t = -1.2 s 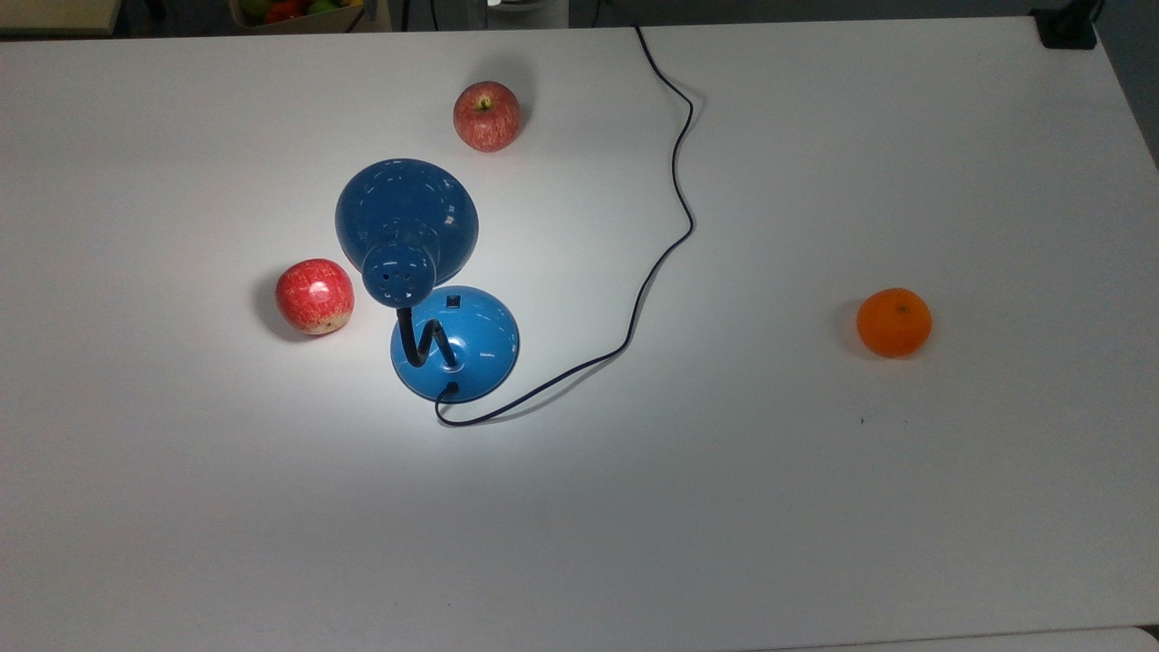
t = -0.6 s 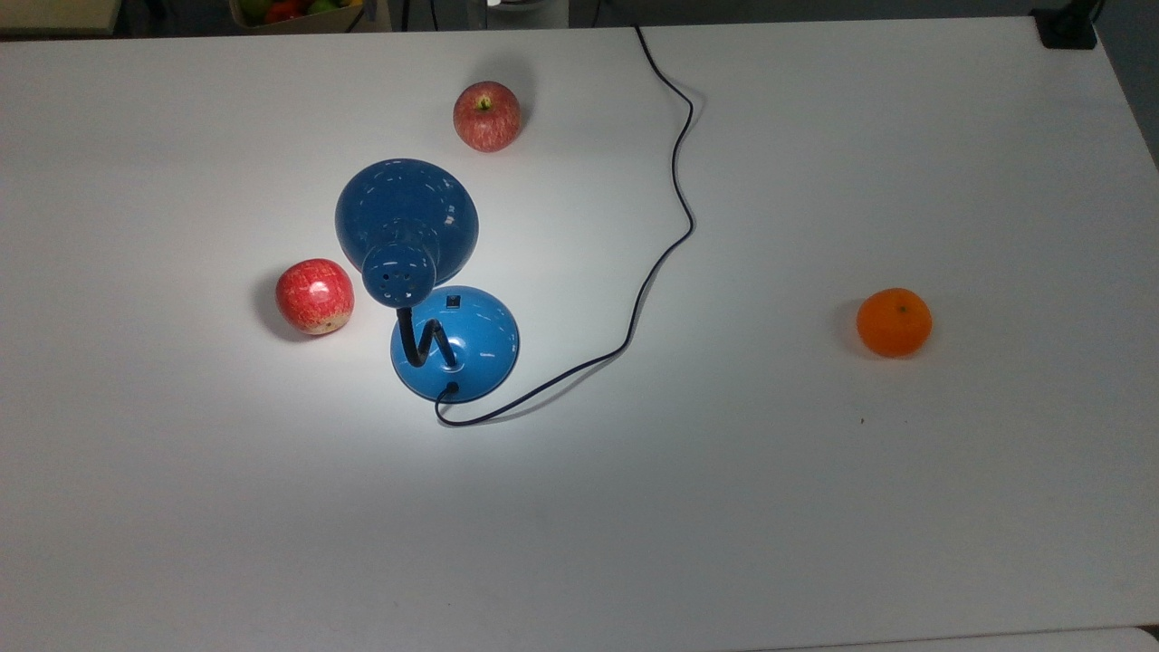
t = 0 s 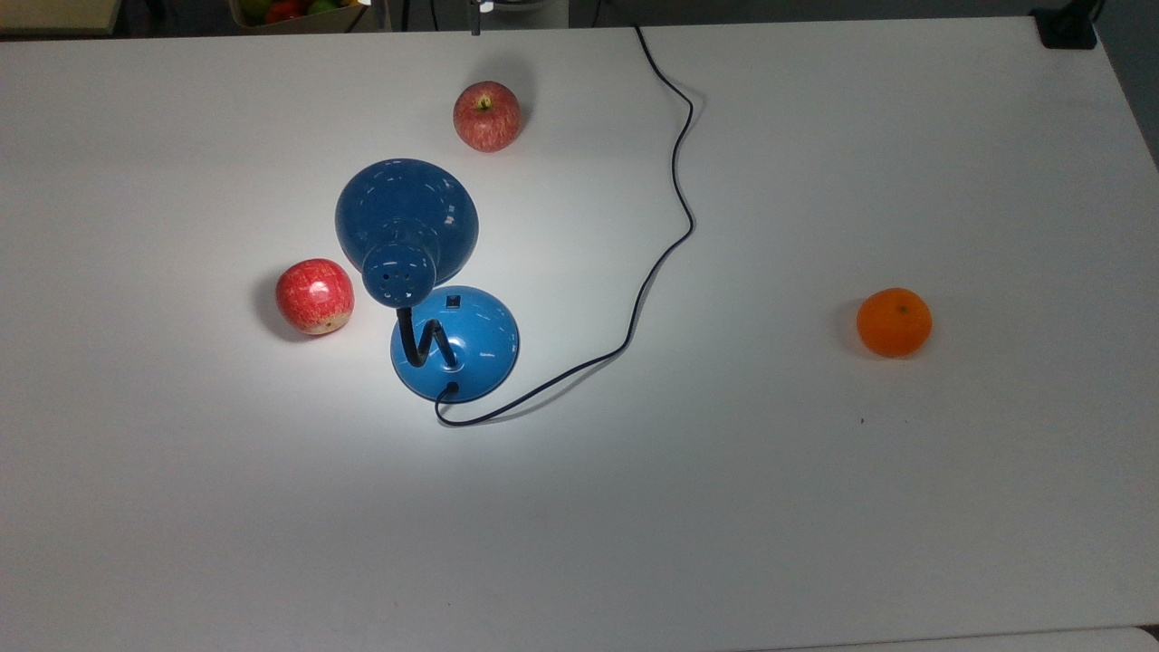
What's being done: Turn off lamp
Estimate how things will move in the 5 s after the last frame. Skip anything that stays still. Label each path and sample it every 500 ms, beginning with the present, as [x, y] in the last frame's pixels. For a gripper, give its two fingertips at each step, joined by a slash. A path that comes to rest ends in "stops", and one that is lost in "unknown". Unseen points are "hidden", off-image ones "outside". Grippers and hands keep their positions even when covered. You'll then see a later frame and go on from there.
black two-finger robot gripper: [388, 29]/[476, 34] [420, 41]/[441, 42] [427, 55]/[438, 56] [439, 132]/[448, 132] [447, 189]/[456, 189] [448, 242]/[457, 242] [447, 278]/[455, 278] [449, 297]/[456, 297] [449, 304]/[456, 304] [449, 290]/[458, 290] [446, 243]/[455, 243]

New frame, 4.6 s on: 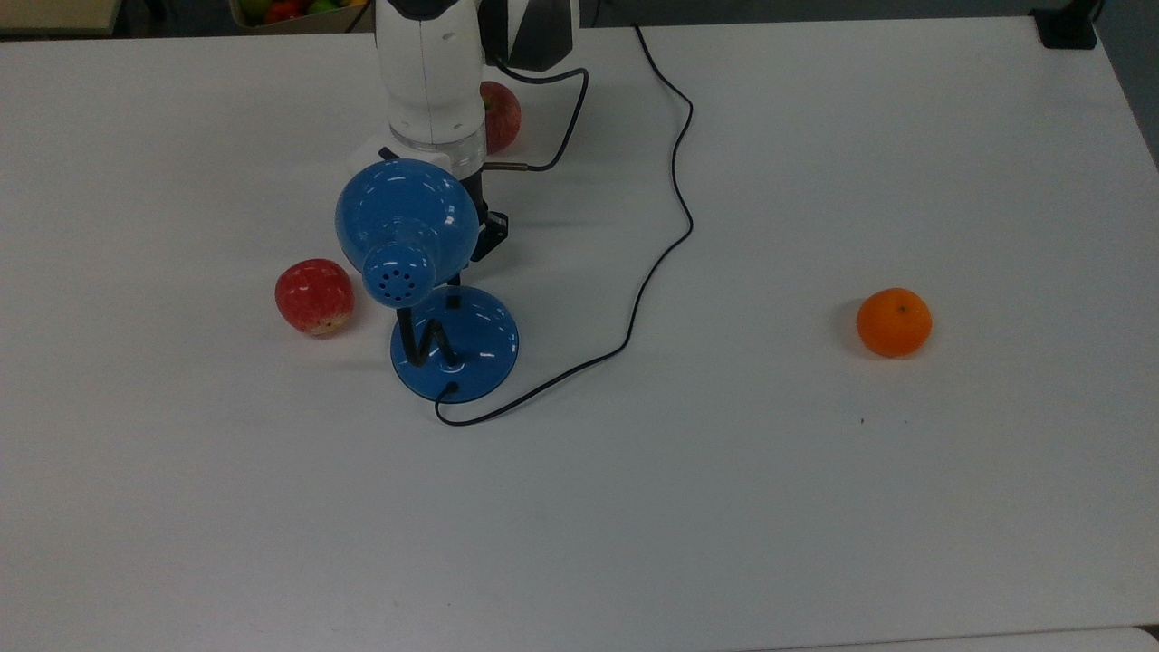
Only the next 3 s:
black two-finger robot gripper: [449, 284]/[458, 284] [444, 230]/[453, 230] [430, 153]/[439, 154] [417, 93]/[436, 95] [392, 69]/[479, 74] [414, 53]/[521, 62] [415, 51]/[525, 60]

